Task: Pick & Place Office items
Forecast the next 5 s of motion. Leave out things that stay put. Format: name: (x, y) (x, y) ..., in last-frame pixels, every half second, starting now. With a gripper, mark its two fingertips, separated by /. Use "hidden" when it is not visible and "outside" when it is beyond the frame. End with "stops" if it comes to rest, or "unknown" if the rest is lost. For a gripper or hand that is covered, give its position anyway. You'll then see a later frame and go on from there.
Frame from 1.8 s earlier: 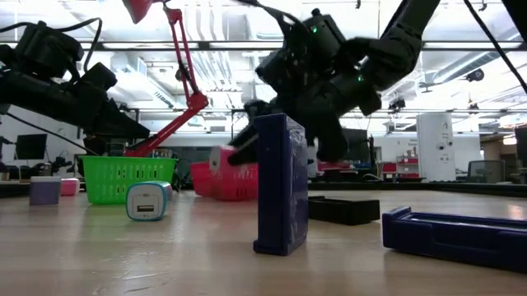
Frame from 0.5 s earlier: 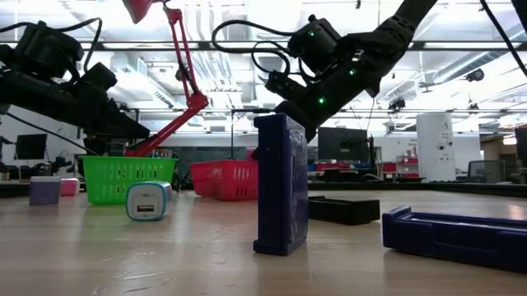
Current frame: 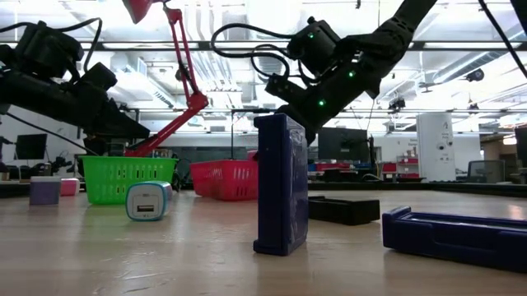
robot's right gripper: (255, 161)/(258, 159) (257, 164)/(260, 161) (253, 161)/(257, 157) (245, 139)/(250, 138) (237, 97)/(238, 100) (256, 85)/(247, 91) (258, 132)/(241, 132) (204, 163)/(192, 168) (191, 169)/(180, 172) (187, 165)/(176, 168) (181, 177)/(171, 176)

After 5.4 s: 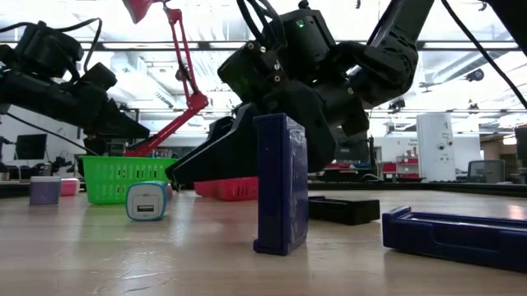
white and blue USB charger: (149, 201) (152, 201) (152, 201) (152, 200) (151, 193) (160, 130) (222, 120) (243, 130) (242, 146) (240, 153) hidden
robot's right gripper: (177, 175)/(168, 174) (159, 192)/(153, 190) (159, 192)/(153, 189) (158, 191)/(154, 189) (156, 185)/(153, 184) (166, 120)/(163, 124) (231, 110)/(229, 114) (245, 129)/(246, 131) (242, 139)/(245, 139) (238, 149)/(242, 149) (237, 149)/(242, 148)

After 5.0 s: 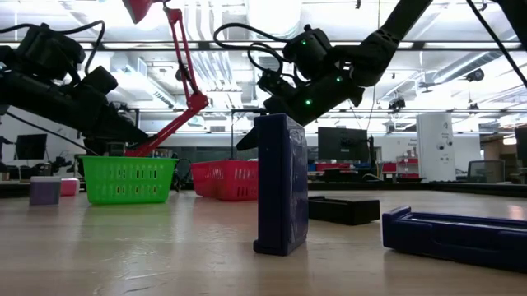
robot's right gripper: (237, 149)/(242, 148) (229, 116)/(234, 118) (262, 87)/(265, 90) (327, 94)/(328, 97) (365, 99)/(365, 107) stops

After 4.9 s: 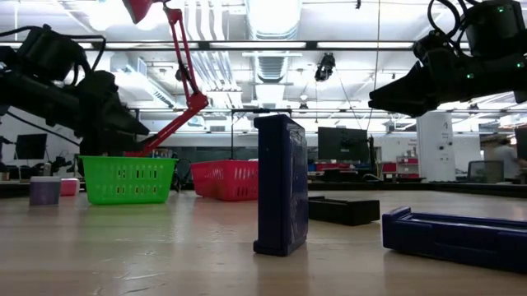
robot's left gripper: (143, 149)/(148, 134) (108, 122)/(117, 106) (96, 129)/(108, 112) (83, 142)/(96, 131) (89, 151)/(102, 147) (56, 148)/(70, 147) (65, 157)/(80, 159) (60, 171)/(76, 175) (66, 180)/(81, 185) (52, 188)/(67, 193) (60, 190)/(69, 193)

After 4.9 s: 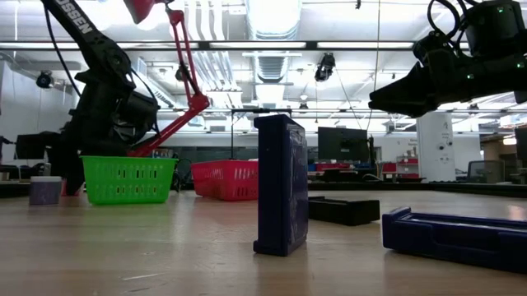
pink box with white lid: (71, 187) (72, 187) (92, 166) (113, 145) (141, 134) (179, 139) (209, 149) (217, 160) (213, 162) stops
robot's left gripper: (58, 189)/(69, 193) (60, 190)/(69, 193) (60, 180)/(70, 181) (94, 158)/(103, 156) (149, 124)/(156, 118) (194, 128)/(200, 122) (209, 158)/(214, 153) (213, 170)/(219, 166) (212, 170)/(219, 164) (213, 167)/(221, 159) (212, 137)/(218, 128)

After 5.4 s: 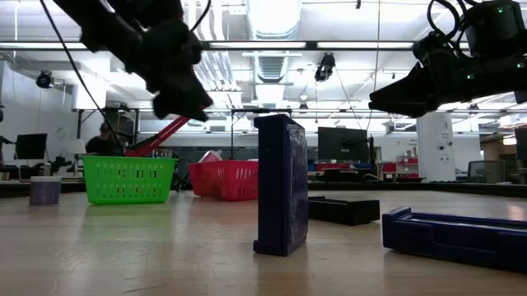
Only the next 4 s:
robot's left gripper: (206, 120)/(209, 106) (133, 116)/(137, 99) (56, 125)/(61, 108) (28, 142)/(27, 130) (43, 159)/(45, 155) (47, 173)/(48, 176) (51, 179)/(53, 185) (51, 186)/(52, 193) (52, 187)/(53, 192)

